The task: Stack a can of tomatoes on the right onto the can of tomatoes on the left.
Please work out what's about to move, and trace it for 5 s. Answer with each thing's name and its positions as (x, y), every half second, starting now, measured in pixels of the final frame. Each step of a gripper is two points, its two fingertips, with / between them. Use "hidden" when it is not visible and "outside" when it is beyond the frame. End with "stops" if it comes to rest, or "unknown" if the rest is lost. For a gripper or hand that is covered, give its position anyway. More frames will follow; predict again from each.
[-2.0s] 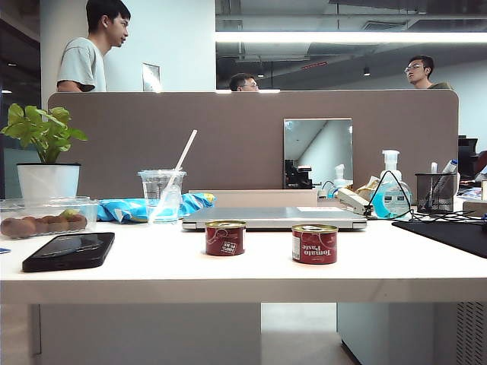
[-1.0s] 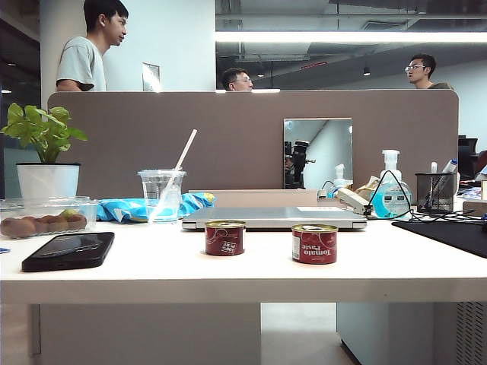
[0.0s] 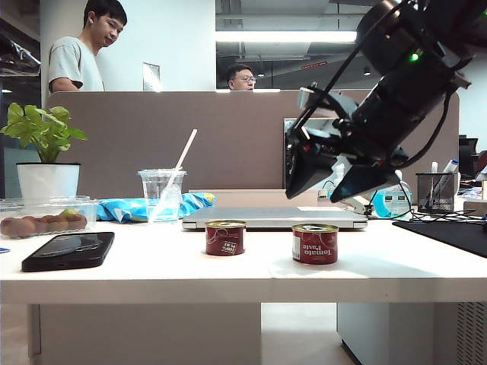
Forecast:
red tomato paste can: (314, 244) (314, 243) (312, 237) (300, 223) (243, 174) (226, 200) (225, 208) stops
robot's left gripper: (32, 67)/(32, 67) (30, 69)/(30, 69) (30, 72)/(30, 72) (27, 84)/(27, 84) (27, 84)/(27, 84) (27, 84)/(27, 84) (26, 85)/(26, 85) (26, 85)/(26, 85) (27, 68)/(27, 68) outside outside
robot's right gripper: (290, 195)/(334, 198) (293, 221)/(338, 224) (296, 246)/(333, 248) (293, 235)/(320, 236) (228, 174)/(253, 176) (211, 209)/(237, 208) (214, 216)/(239, 214) (210, 230)/(252, 225) (234, 159)/(258, 159) (303, 15)/(305, 15) (403, 16)/(406, 16)

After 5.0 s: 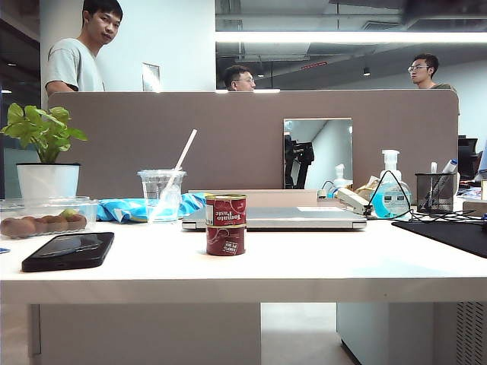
robot's right gripper: (403, 16)/(406, 16) (422, 38)/(425, 38) (457, 6)/(460, 6) outside outside outside outside outside stops

